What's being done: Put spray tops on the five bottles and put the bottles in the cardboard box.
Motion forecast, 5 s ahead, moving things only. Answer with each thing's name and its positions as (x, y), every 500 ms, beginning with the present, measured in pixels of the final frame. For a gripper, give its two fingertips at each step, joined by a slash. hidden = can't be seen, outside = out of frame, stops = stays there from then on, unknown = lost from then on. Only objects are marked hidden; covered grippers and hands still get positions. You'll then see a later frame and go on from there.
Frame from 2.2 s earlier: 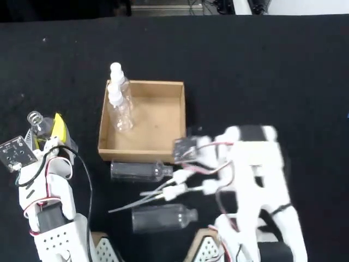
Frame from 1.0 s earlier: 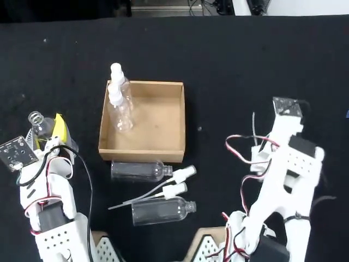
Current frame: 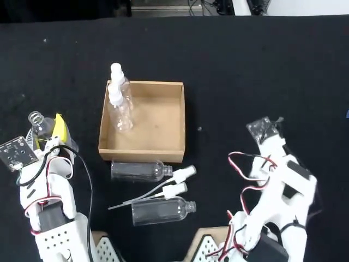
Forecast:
clear plastic bottle: (49, 136) (49, 136) (49, 136) (49, 136) (49, 136) (49, 136) (49, 136) (49, 136) (49, 134) (47, 125) (65, 118)
white spray top with tube: hidden (264, 154) (264, 154) (264, 154) (261, 165) (287, 165) (287, 167) (284, 170) (270, 134) (226, 106) (203, 72)
left gripper: (31, 128)/(57, 114) (31, 128)/(57, 114) (31, 128)/(57, 114) (31, 128)/(57, 114) (31, 128)/(57, 114) (31, 128)/(57, 114) (31, 128)/(57, 114) (31, 128)/(57, 114) (30, 125)/(56, 111) (23, 117)/(50, 102) (42, 107)/(71, 97)
right gripper: (258, 176)/(274, 168) (248, 166)/(264, 159) (249, 168)/(260, 155) (250, 176)/(254, 158) (245, 170)/(253, 157) (273, 162)/(286, 161) (275, 171)/(284, 160) (273, 174)/(280, 162) (262, 127)/(275, 122) (214, 103)/(235, 98) (190, 65)/(221, 59)

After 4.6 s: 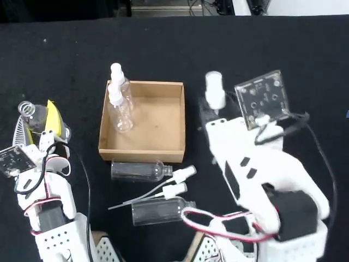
clear plastic bottle: (47, 123) (70, 116) (86, 116) (93, 116) (109, 121) (135, 129) stops
white spray top with tube: (216, 101) (200, 64) (202, 61) (202, 58) (184, 62) (156, 71) (143, 66) (135, 62) (135, 62) (137, 64) (138, 65)
left gripper: (22, 115)/(49, 100) (47, 105)/(76, 96) (64, 103)/(94, 96) (72, 102)/(103, 97) (90, 104)/(121, 103) (119, 109)/(149, 114) (121, 108)/(150, 115) stops
right gripper: (202, 100)/(226, 94) (187, 56)/(220, 51) (189, 52)/(223, 47) (188, 49)/(224, 44) (171, 55)/(206, 47) (143, 67)/(175, 55) (130, 61)/(159, 50) (122, 56)/(148, 44) (122, 56)/(147, 44) (123, 58)/(149, 45) (124, 59)/(150, 46)

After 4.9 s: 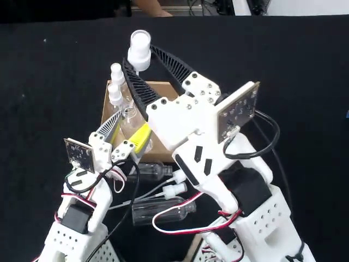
white spray top with tube: (138, 65) (137, 64) (135, 63) (134, 62) (118, 86) (112, 94) (113, 95) (116, 95) (120, 95) (123, 104) (123, 105)
right gripper: (124, 59)/(151, 46) (123, 58)/(149, 46) (121, 58)/(148, 46) (120, 57)/(147, 45) (104, 84)/(123, 68) (98, 93)/(115, 77) (100, 96)/(116, 79) (103, 95)/(121, 80) (105, 96)/(125, 81) (98, 105)/(128, 84) (102, 101)/(124, 83)

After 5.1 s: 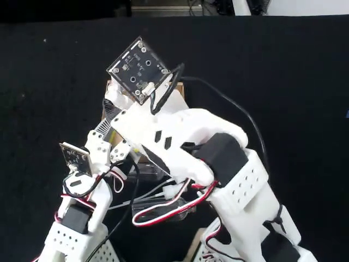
clear plastic bottle: (136, 127) (136, 127) (136, 127) (136, 127) (136, 127) (129, 126) (115, 126) (114, 120) (114, 117) (115, 119) (116, 121)
white spray top with tube: (123, 105) (123, 105) (124, 106) (124, 106) (124, 106) (119, 104) (112, 104) (109, 100) (108, 97) (110, 100) (111, 101)
left gripper: (119, 108)/(152, 111) (119, 108)/(152, 111) (119, 108)/(153, 110) (119, 108)/(153, 110) (118, 109)/(153, 110) (112, 106)/(145, 109) (104, 102)/(134, 108) (101, 99)/(131, 102) (102, 98)/(130, 100) (104, 103)/(131, 105) (105, 104)/(131, 107)
right gripper: (104, 99)/(123, 83) (103, 94)/(120, 80) (103, 88)/(117, 78) (156, 85)/(172, 77) (222, 81)/(240, 77) (239, 103)/(252, 100) (232, 114)/(244, 112) (230, 117)/(242, 115) (227, 118)/(239, 116) stops

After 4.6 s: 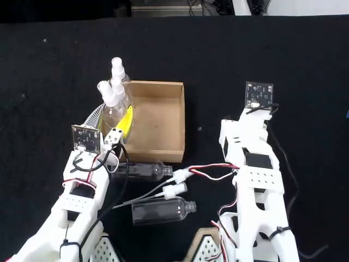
clear plastic bottle: (116, 120) (116, 121) (116, 122) (117, 123) (112, 121) (102, 120) (63, 124) (31, 129) (34, 128) (35, 130) (36, 131)
white spray top with tube: (111, 100) (111, 102) (111, 103) (112, 104) (108, 101) (97, 98) (53, 103) (17, 108) (20, 108) (21, 109) (22, 110)
left gripper: (105, 104)/(131, 106) (105, 105)/(131, 107) (105, 106)/(131, 108) (105, 106)/(131, 109) (101, 103)/(127, 107) (89, 101)/(117, 104) (46, 108)/(75, 103) (10, 116)/(38, 105) (13, 117)/(40, 106) (14, 120)/(42, 109) (16, 122)/(44, 111)
right gripper: (226, 118)/(237, 116) (226, 118)/(237, 116) (226, 118)/(237, 116) (226, 118)/(237, 116) (225, 118)/(237, 116) (224, 118)/(236, 117) (221, 120)/(232, 118) (206, 121)/(218, 118) (151, 124)/(162, 117) (141, 125)/(152, 119) (131, 127)/(141, 120)

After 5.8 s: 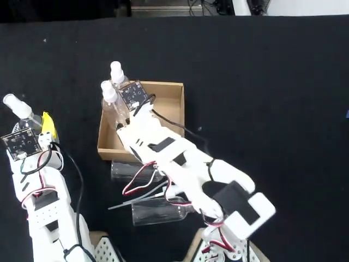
clear plastic bottle: (37, 133) (37, 133) (37, 133) (37, 133) (37, 133) (36, 133) (31, 136) (23, 139) (4, 146) hidden hidden
white spray top with tube: (23, 111) (23, 111) (23, 111) (23, 111) (23, 111) (22, 112) (17, 114) (13, 116) hidden hidden hidden
left gripper: (17, 123)/(45, 112) (17, 123)/(45, 112) (17, 123)/(45, 112) (17, 123)/(45, 112) (17, 123)/(45, 112) (16, 124)/(44, 113) (11, 127)/(38, 115) (5, 132)/(28, 118) (0, 144)/(2, 126) (0, 154)/(0, 133) (0, 150)/(0, 130)
right gripper: (118, 126)/(128, 119) (118, 122)/(128, 116) (133, 104)/(142, 100) (134, 97)/(144, 93) (131, 97)/(140, 94) (133, 97)/(143, 94) (164, 93)/(175, 90) (194, 94)/(206, 92) (218, 112)/(229, 113) stops

